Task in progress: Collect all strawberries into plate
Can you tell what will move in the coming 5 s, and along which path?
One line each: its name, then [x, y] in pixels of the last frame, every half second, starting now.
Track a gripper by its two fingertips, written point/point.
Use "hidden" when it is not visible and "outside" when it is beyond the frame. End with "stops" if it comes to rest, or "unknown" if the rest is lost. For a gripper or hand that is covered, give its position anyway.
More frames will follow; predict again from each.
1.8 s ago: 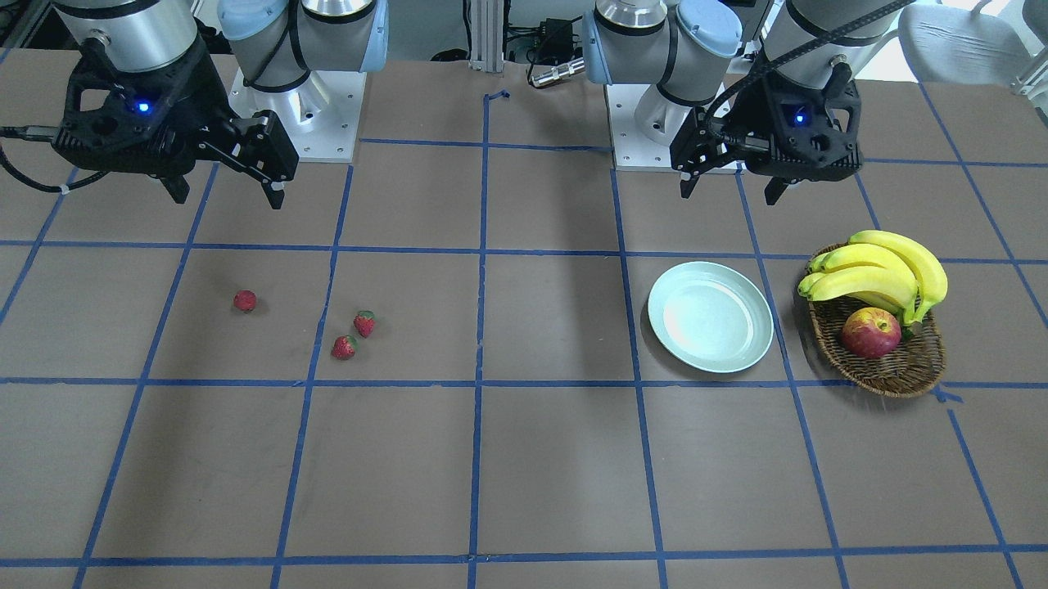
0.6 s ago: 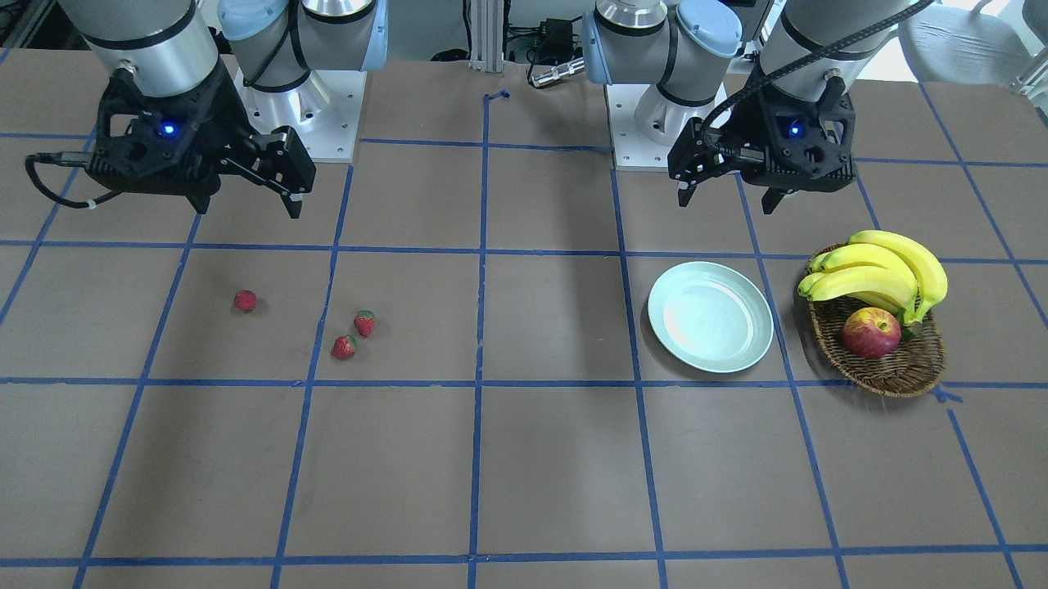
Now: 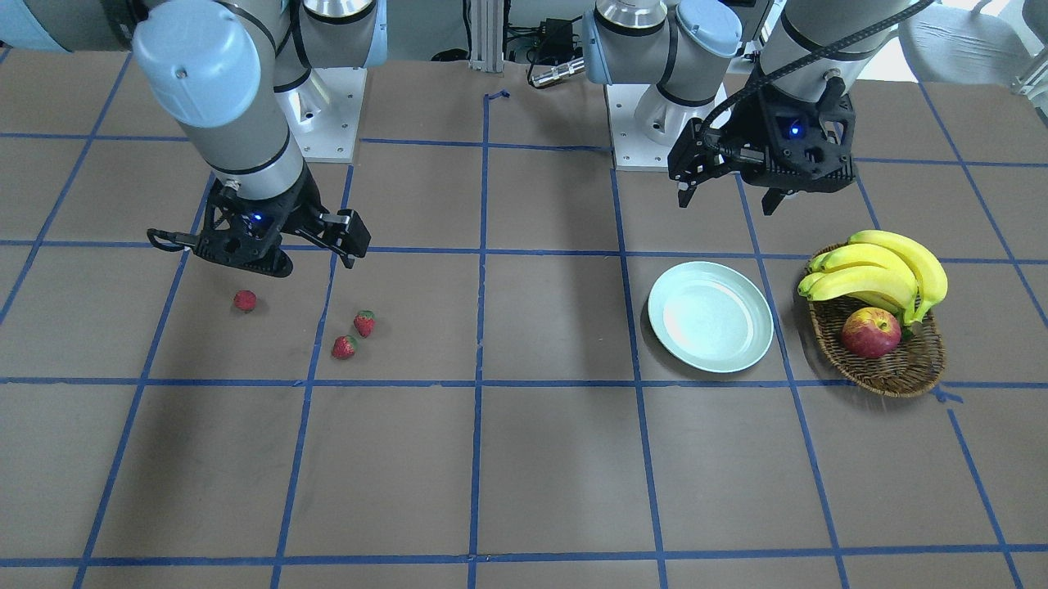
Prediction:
red strawberry with green top: [364, 324] [364, 324] [364, 325] [365, 326] [365, 327] [409, 322] [465, 315] [520, 311] [567, 316] [574, 306] [580, 295]
robot's right gripper: [348, 258]/[279, 244] [373, 290]/[324, 264] [382, 322]/[342, 290] [384, 338]/[346, 306] [383, 334]/[354, 310] [377, 328]/[363, 317] [455, 316]/[439, 308] [546, 314]/[530, 306] [578, 319]/[560, 311] [573, 317]/[536, 300] [488, 337]/[445, 316]

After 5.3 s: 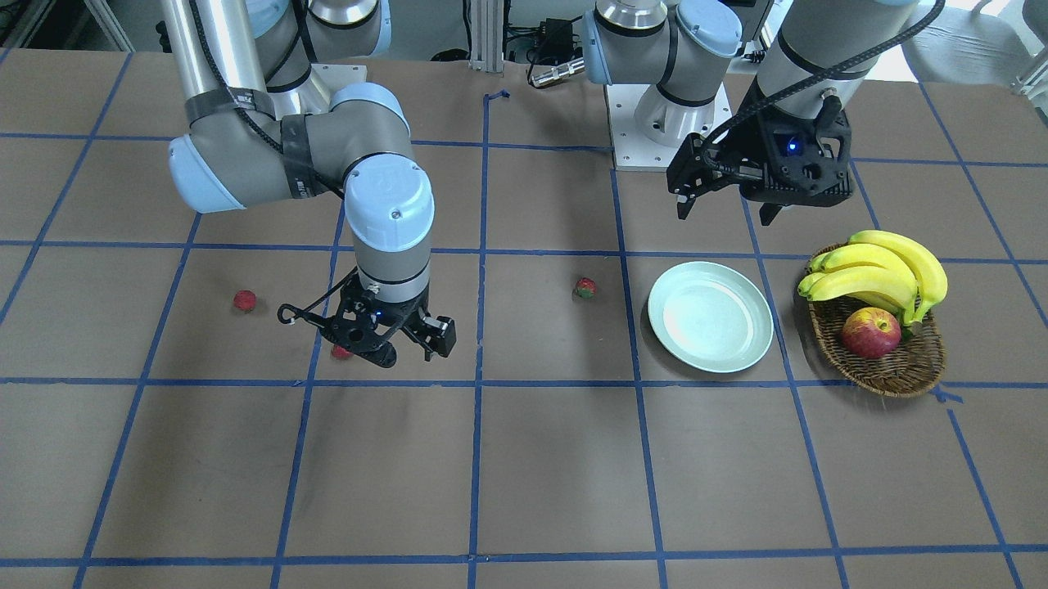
red conical strawberry: [344, 347] [344, 347] [344, 347] [344, 347] [384, 342] [447, 335] [511, 327] [543, 325] [549, 328] stops
robot's right gripper: [429, 352]/[375, 326] [363, 361]/[310, 339] [367, 355]/[316, 336] [368, 355]/[325, 339] [356, 354]/[338, 347] [439, 336]/[420, 333] [545, 323]/[525, 321] [570, 325]/[546, 321] [543, 316]/[489, 303] [424, 321]/[368, 299] [330, 318]/[270, 299]

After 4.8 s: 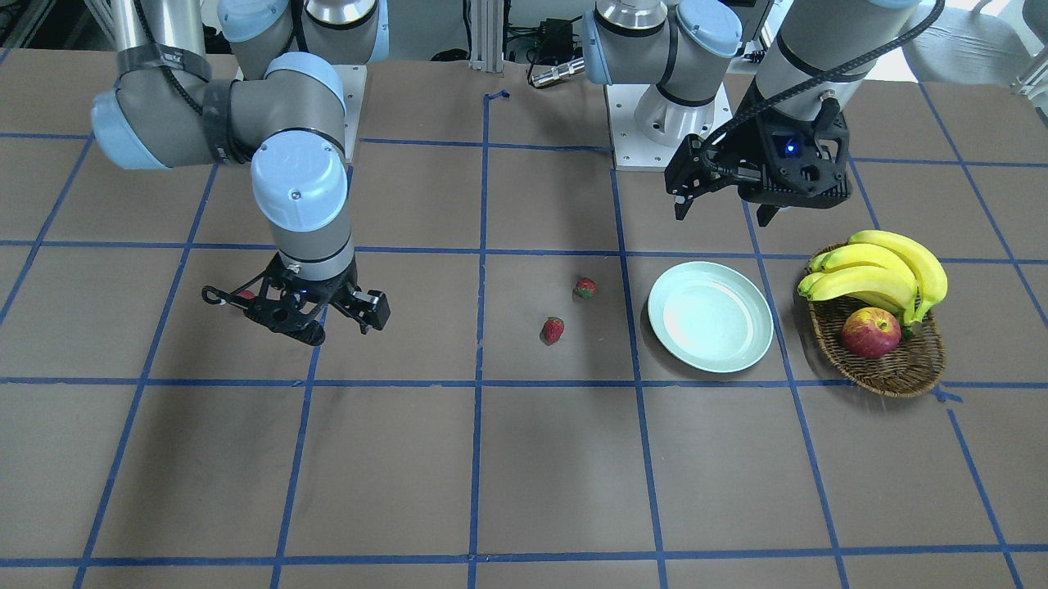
round red strawberry: [244, 301] [244, 301] [244, 301] [256, 302] [280, 304] [305, 306] [410, 297] [519, 288] [533, 294] stops
robot's right gripper: [366, 325]/[309, 302] [291, 306]/[232, 291] [265, 297]/[208, 288] [275, 302]/[223, 296] [262, 303]/[241, 301] [314, 309]/[295, 306] [453, 303]/[434, 300] [532, 290]/[514, 287] [546, 296]/[527, 292] [545, 291]/[493, 281] [424, 271]/[361, 253]

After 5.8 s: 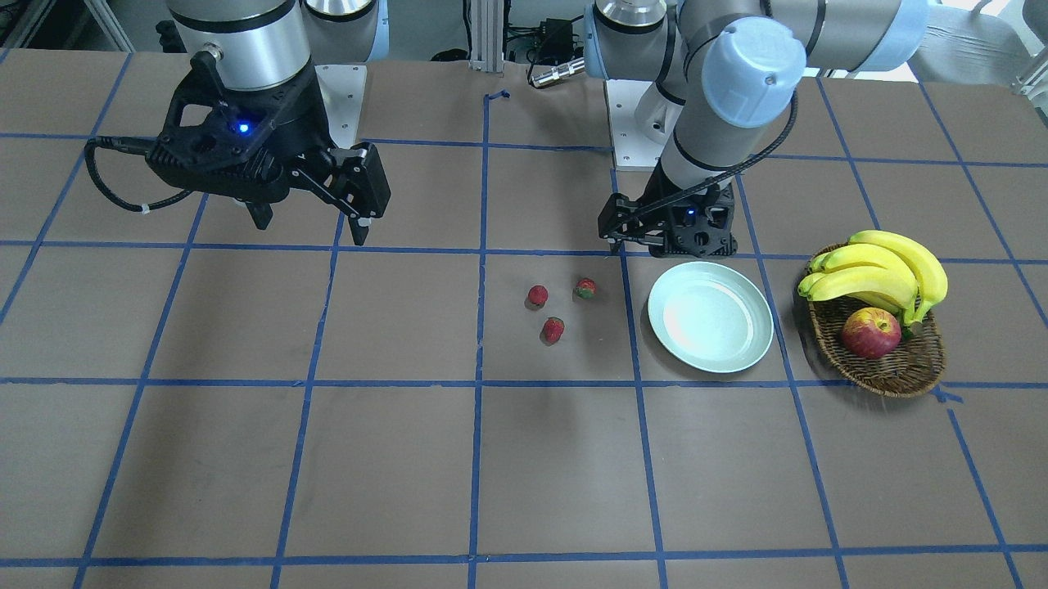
robot's left gripper: [677, 249]/[614, 248] [610, 254]/[552, 255] [618, 273]/[564, 273] [619, 280]/[566, 280] [615, 284]/[564, 283] [609, 286]/[561, 285] [597, 289]/[572, 289] [616, 299]/[597, 300] [700, 301]/[679, 303] [750, 301]/[731, 302] [753, 317]/[734, 318]
robot's right gripper: [358, 237]/[270, 223] [366, 239]/[278, 234] [365, 236]/[277, 232] [339, 240]/[249, 233] [315, 236]/[224, 226] stops

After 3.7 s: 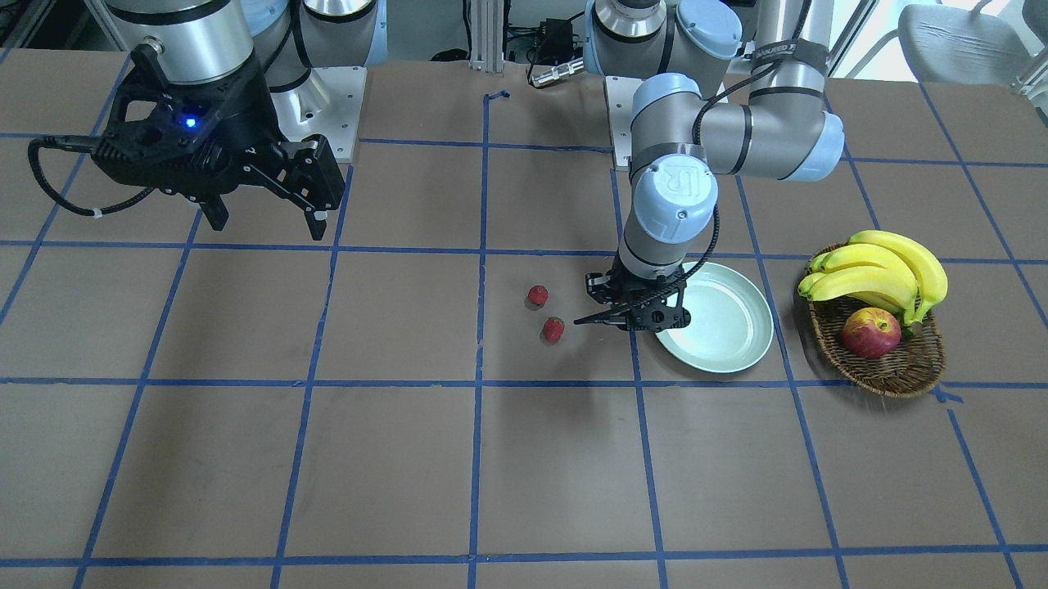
red conical strawberry: [552, 329] [552, 329] [552, 329] [552, 329] [552, 329] [552, 329] [552, 329] [554, 330] [557, 331] [560, 333] [597, 332]
robot's left gripper: [633, 302]/[614, 304] [729, 301]/[709, 302] [753, 305]/[734, 306] [753, 320]/[733, 322] [780, 325]/[726, 329] [744, 330]/[687, 335] [662, 322]/[606, 329] [607, 327]/[554, 330] [586, 327]/[536, 328] [566, 328]/[543, 328] [591, 335]/[571, 336]

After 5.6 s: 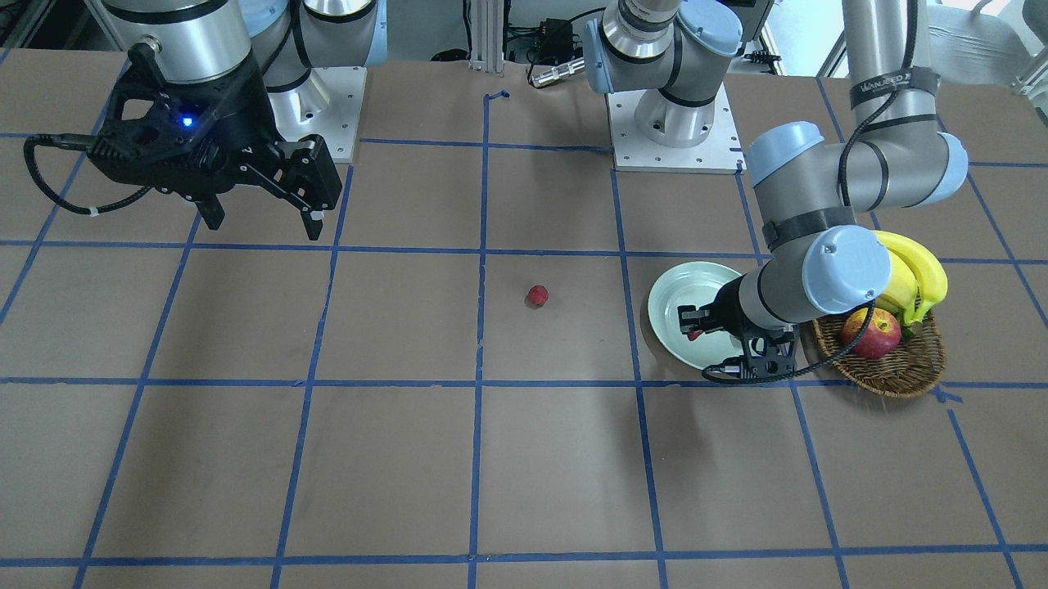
red conical strawberry: [694, 329] hidden hidden hidden hidden [722, 288] stops
round red strawberry: [537, 296] [537, 296] [537, 296] [537, 296] [537, 296] [537, 296] [540, 296] [542, 300] [543, 304] [625, 317] [704, 329]
robot's left gripper: [699, 325]/[680, 326] [740, 312]/[705, 314] [726, 315]/[671, 320] [646, 299]/[589, 307] [589, 291]/[534, 300] [573, 287]/[521, 296] [557, 289]/[521, 296] [545, 292]/[526, 296] [554, 303]/[536, 306] [648, 324]/[628, 328] [710, 324]/[692, 326]

